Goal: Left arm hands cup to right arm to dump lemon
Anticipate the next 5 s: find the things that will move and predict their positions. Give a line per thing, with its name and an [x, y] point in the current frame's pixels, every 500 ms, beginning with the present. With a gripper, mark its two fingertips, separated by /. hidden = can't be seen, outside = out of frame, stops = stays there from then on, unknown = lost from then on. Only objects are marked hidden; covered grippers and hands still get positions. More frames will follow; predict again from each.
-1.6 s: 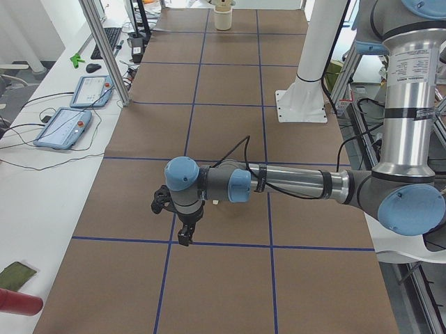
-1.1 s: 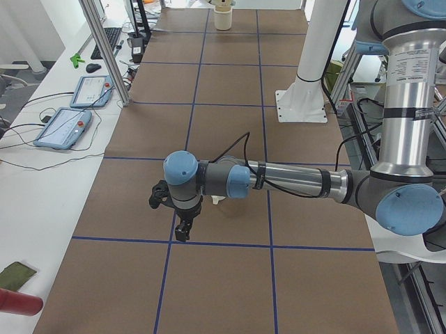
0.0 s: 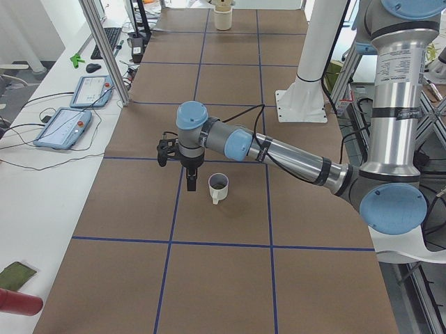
white mug: [219, 188] [219, 188] [219, 188] [219, 188] [219, 188] [220, 186] [221, 184] [205, 160] [189, 135] [181, 116] [174, 98]
robot's left gripper: [191, 190]/[192, 169] [213, 193]/[208, 174] [223, 199]/[216, 181] [223, 202]/[216, 184] [224, 200]/[218, 183] [224, 196]/[221, 188] [225, 186]/[225, 185] [214, 169]/[213, 168] [193, 137]/[193, 137] [176, 106]/[176, 106] [170, 88]/[169, 88]
robot's right gripper: [223, 2]/outside [223, 2]/outside [223, 1]/outside [223, 1]/outside [223, 1]/outside [223, 1]/outside [222, 1]/outside outside [207, 2]/outside [195, 21]/[190, 16] [192, 40]/[185, 34]

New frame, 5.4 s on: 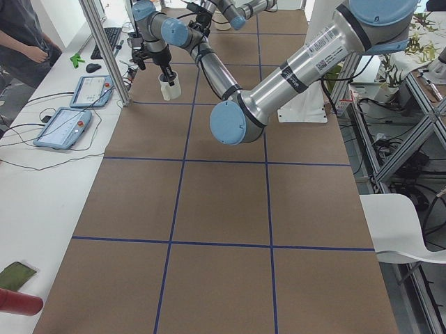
white mug: [170, 86] [178, 80] [185, 74] [194, 72] [202, 70] [207, 67] stops
robot's left gripper: [172, 85]/[172, 85] [179, 82]/[178, 81] [187, 75]/[187, 74] [194, 73]/[194, 72] [203, 70]/[203, 69] [207, 68]/[207, 67] [210, 65]/[210, 64] [211, 64]/[211, 64] [211, 63]/[211, 63] [212, 64]/[210, 59] [210, 67]/[205, 54]
robot's right gripper: [197, 47]/[188, 41] [211, 62]/[200, 57] [216, 67]/[204, 61] stops

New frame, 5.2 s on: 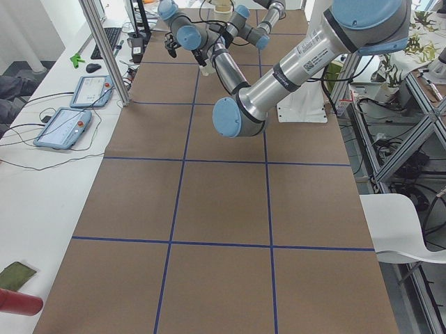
white mug: [208, 64] [203, 53] [209, 37] [217, 20] [223, 6] [222, 4] stops
robot's left gripper: [205, 65]/[199, 52] [197, 65]/[191, 51] [196, 66]/[190, 52] [193, 66]/[187, 52] [188, 69]/[182, 55] [187, 68]/[181, 54] [186, 68]/[180, 53] [184, 67]/[178, 53] stops
robot's right gripper: [213, 67]/[204, 62] [201, 54]/[194, 49] [197, 28]/[194, 21] [202, 11]/[200, 4] [212, 8]/[211, 5] [220, 5]/[219, 5] [222, 2]/[222, 6] [222, 2]/[223, 8] outside/[224, 8] outside/[223, 6] outside/[222, 4]

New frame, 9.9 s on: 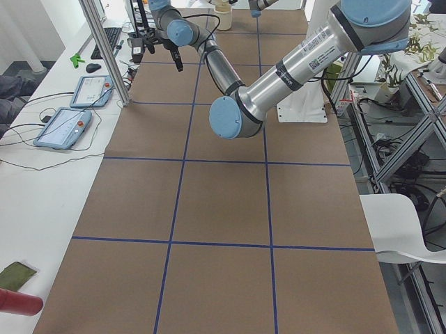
white mug: [221, 2] [222, 3] [223, 3] [222, 4] [208, 4] [194, 5] [183, 12] [184, 29] [185, 46] [189, 58] [193, 64]
robot's left gripper: [181, 71]/[176, 56] [181, 71]/[176, 57] [182, 73]/[178, 59] [182, 74]/[178, 60] [182, 78]/[178, 64] [181, 79]/[177, 65] [180, 80]/[176, 66] [179, 83]/[175, 69] [178, 82]/[175, 68] [180, 81]/[177, 67] [188, 78]/[186, 63]
robot's right gripper: outside/[224, 1] outside/[226, 4] outside/[226, 7] [224, 2]/[223, 6] [217, 2]/[216, 4] [202, 1]/outside [185, 10]/[182, 6] [182, 30]/[178, 23] [185, 51]/[180, 43] [192, 63]/[186, 54] [199, 69]/[191, 60]

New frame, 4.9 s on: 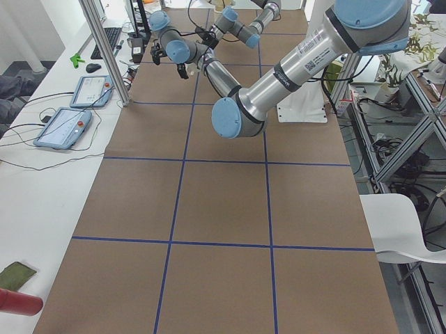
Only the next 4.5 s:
robot's left gripper: [187, 78]/[184, 63] [195, 75]/[193, 60] [196, 75]/[193, 62] [193, 75]/[192, 63] [195, 73]/[194, 66] [197, 73]/[196, 67] [197, 72]/[197, 68] [197, 70]/[197, 70] [196, 69]/[196, 69] [191, 68]/[191, 68]

